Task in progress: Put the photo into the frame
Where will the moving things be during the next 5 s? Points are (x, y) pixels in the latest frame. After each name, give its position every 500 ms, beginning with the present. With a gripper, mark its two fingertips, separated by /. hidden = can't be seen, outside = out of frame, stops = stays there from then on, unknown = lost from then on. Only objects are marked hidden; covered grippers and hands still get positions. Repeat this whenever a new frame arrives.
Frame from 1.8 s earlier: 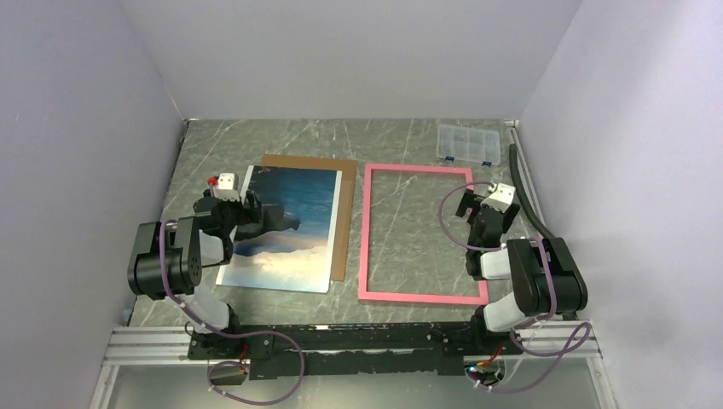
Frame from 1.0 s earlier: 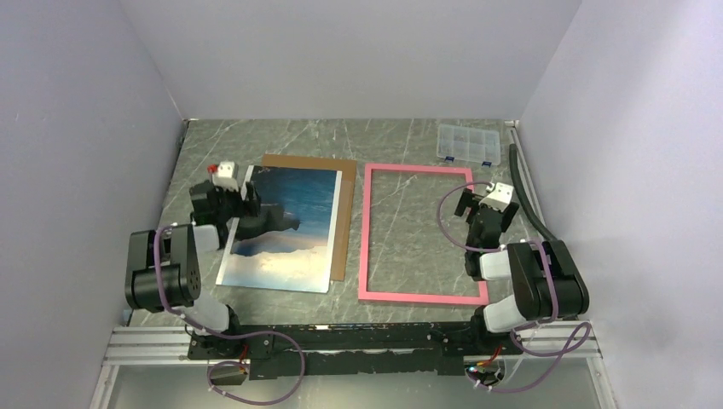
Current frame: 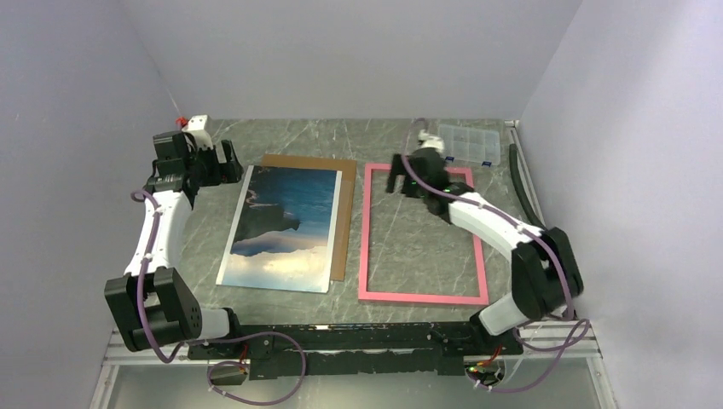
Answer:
pink wooden picture frame: (420, 232) (420, 232) (419, 232) (408, 228) (382, 223) (349, 205) (317, 183) (303, 190) (319, 190) (342, 188) (367, 192)
seascape photo: (284, 227) (284, 227) (284, 227) (278, 227) (257, 228) (244, 228) stops
brown backing board: (300, 216) (300, 216) (300, 216) (293, 215) (269, 215) (255, 215) stops
robot's left gripper: (211, 172)/(241, 169) (206, 177)/(235, 172) (209, 184)/(238, 180) (209, 188)/(238, 184) (205, 188)/(235, 185) (207, 187)/(237, 184) (222, 173)/(248, 171) (242, 162)/(268, 162) (272, 147)/(300, 150) (302, 141)/(329, 148) (299, 147)/(327, 156)
robot's right gripper: (390, 180)/(420, 184) (355, 217)/(385, 215) (350, 224)/(376, 223) (353, 225)/(360, 224) (320, 219)/(326, 218) (293, 199)/(300, 199) (276, 158)/(282, 161) (270, 157)/(274, 161) (300, 140)/(309, 158) (333, 149)/(349, 165) (367, 164)/(387, 174)

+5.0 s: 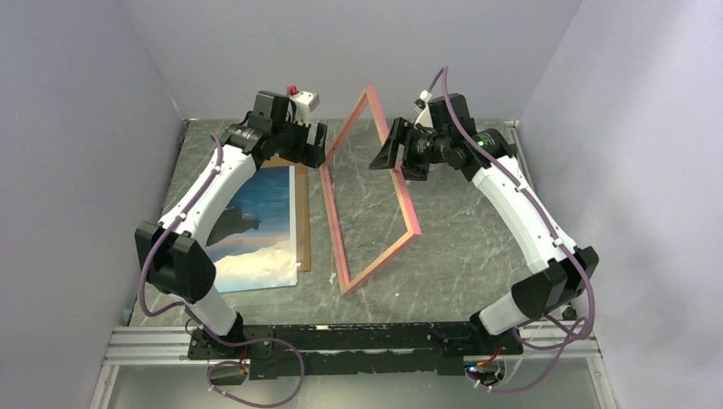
pink wooden picture frame: (369, 192) (373, 209) (379, 216) (382, 215) (380, 217) (379, 219) (378, 219) (378, 219) (386, 218) stops
robot's left gripper: (297, 150)/(325, 159) (283, 170)/(310, 180) (279, 179)/(305, 190) (270, 181)/(297, 192) (262, 179)/(290, 189) (250, 179)/(278, 186) (196, 177)/(226, 178) (152, 221)/(181, 222) (158, 231)/(182, 232) (175, 220)/(196, 222) (179, 219)/(198, 221)
robot's right gripper: (371, 166)/(391, 175) (417, 207)/(424, 208) (434, 218)/(442, 219) (438, 221)/(444, 221) (436, 231)/(441, 231) (432, 235)/(439, 235) (387, 202)/(412, 204) (283, 227)/(307, 223) (296, 233)/(319, 232) (295, 238)/(318, 238) (292, 256)/(315, 258)

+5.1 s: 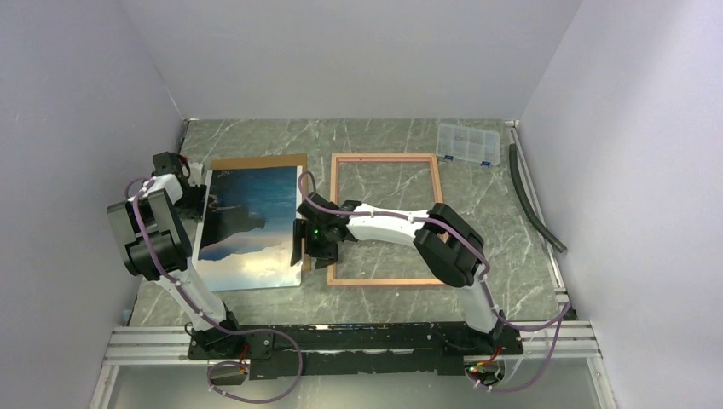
seascape photo: (250, 227) (251, 227) (254, 223) (253, 216) (255, 211) (259, 211) (260, 207) (262, 210) (260, 209) (253, 212) (251, 214)
clear plastic sheet: (251, 221) (251, 221) (253, 223) (255, 219) (258, 216) (260, 216) (264, 212) (270, 212) (282, 211) (344, 194) (381, 188)
robot's left gripper: (180, 220)/(197, 221) (182, 224)/(198, 226) (185, 225)/(199, 226) (187, 226)/(199, 227) (197, 234)/(206, 234) (197, 233)/(206, 233) (194, 228)/(203, 228) (203, 229)/(212, 230) (205, 229)/(213, 229) (206, 229)/(214, 230) (210, 196)/(236, 202)
robot's right gripper: (293, 263)/(316, 266) (287, 273)/(309, 278) (276, 269)/(295, 277) (258, 251)/(273, 260) (258, 238)/(270, 247) (279, 240)/(285, 246) (289, 238)/(290, 239) (297, 234)/(302, 238) (314, 234)/(315, 235) (358, 204)/(358, 204) (409, 207)/(410, 207)

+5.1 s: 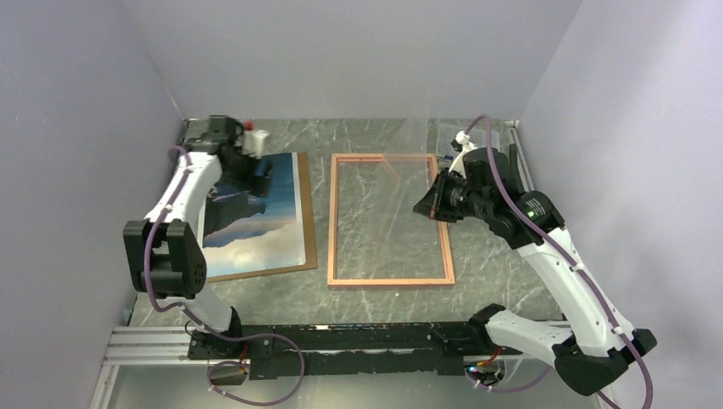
pink wooden picture frame: (389, 218) (389, 218) (385, 221) (380, 230) (377, 236) stops
clear plastic sheet: (386, 189) (396, 209) (392, 214) (384, 219) (374, 211) (369, 214) (369, 234) (369, 234) (369, 233) stops
robot's left gripper: (241, 187)/(267, 196) (319, 210)/(340, 223) (327, 218)/(338, 225) (324, 219)/(330, 224) (309, 198)/(330, 209) (271, 187)/(297, 193) (275, 216)/(295, 221) (287, 225)/(303, 232) (287, 225)/(302, 232) (310, 224)/(325, 246) (337, 245)/(340, 281)
robot's right gripper: (417, 208)/(417, 208) (436, 229)/(437, 229) (433, 237)/(433, 237) (419, 242)/(419, 242) (406, 222)/(406, 222) (399, 218)/(399, 218) (405, 249)/(405, 249) (398, 242)/(413, 256) (402, 237)/(419, 250) (404, 238)/(410, 243) (401, 229)/(401, 230)

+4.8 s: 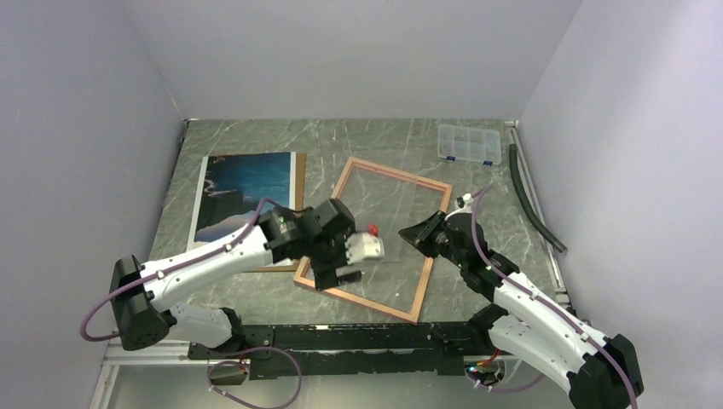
robot's left gripper: (334, 249)/(338, 283) (350, 231)/(354, 267) (356, 236)/(361, 271) (355, 240)/(359, 259) (354, 248)/(354, 250) (352, 249)/(352, 250) (352, 251)/(352, 251) (353, 250)/(354, 257) (352, 228)/(366, 262) (298, 192)/(320, 206) (298, 210)/(312, 219)
robot's right gripper: (402, 230)/(403, 232) (396, 227)/(396, 227) (385, 224)/(385, 224) (374, 230)/(374, 230) (382, 222)/(387, 234) (400, 217)/(410, 241) (393, 215)/(401, 233) (385, 214)/(386, 217) (403, 211)/(403, 211) (404, 227)/(404, 228) (411, 237)/(411, 237)

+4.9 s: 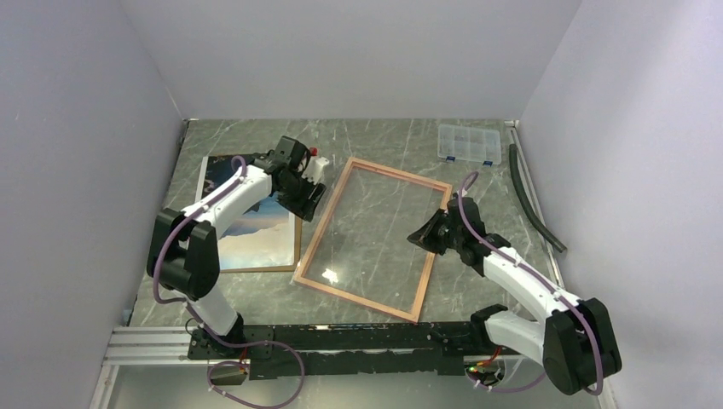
robot's left gripper: (297, 210)/(311, 219) (303, 219)/(313, 225) (307, 229)/(312, 232) (310, 231)/(313, 233) (313, 233)/(316, 234) stops
robot's right gripper: (411, 237)/(411, 237) (418, 232)/(418, 232) (419, 235)/(419, 235) (420, 231)/(420, 231) (422, 227)/(422, 227) (422, 228)/(422, 228) (413, 215)/(413, 215) (409, 208)/(409, 208) (403, 203)/(403, 203) stops

